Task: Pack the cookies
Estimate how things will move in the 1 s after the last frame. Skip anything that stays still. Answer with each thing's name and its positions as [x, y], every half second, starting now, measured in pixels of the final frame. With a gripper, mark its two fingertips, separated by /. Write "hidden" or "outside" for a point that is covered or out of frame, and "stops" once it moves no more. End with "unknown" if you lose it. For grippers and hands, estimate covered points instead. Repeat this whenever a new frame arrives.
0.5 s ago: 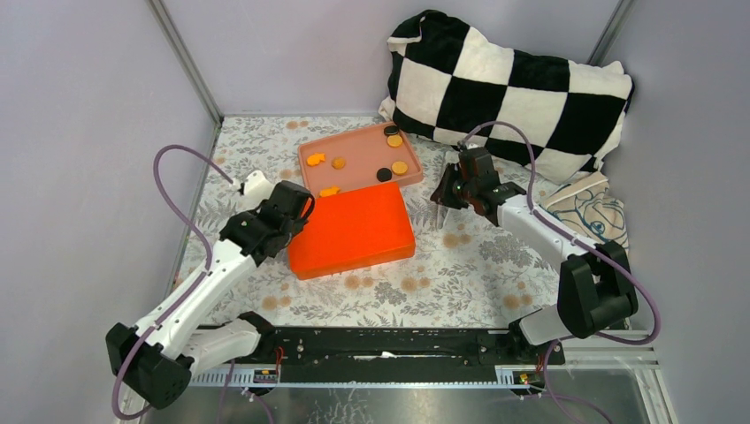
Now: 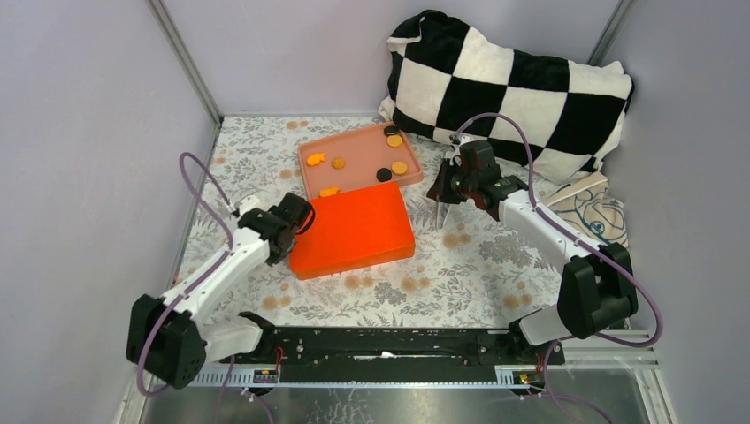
robot's left gripper: [274, 253]/[274, 253] [285, 258]/[285, 258] [290, 251]/[290, 251]
robot's right gripper: [429, 194]/[429, 194] [405, 195]/[405, 195] [391, 218]/[391, 218]

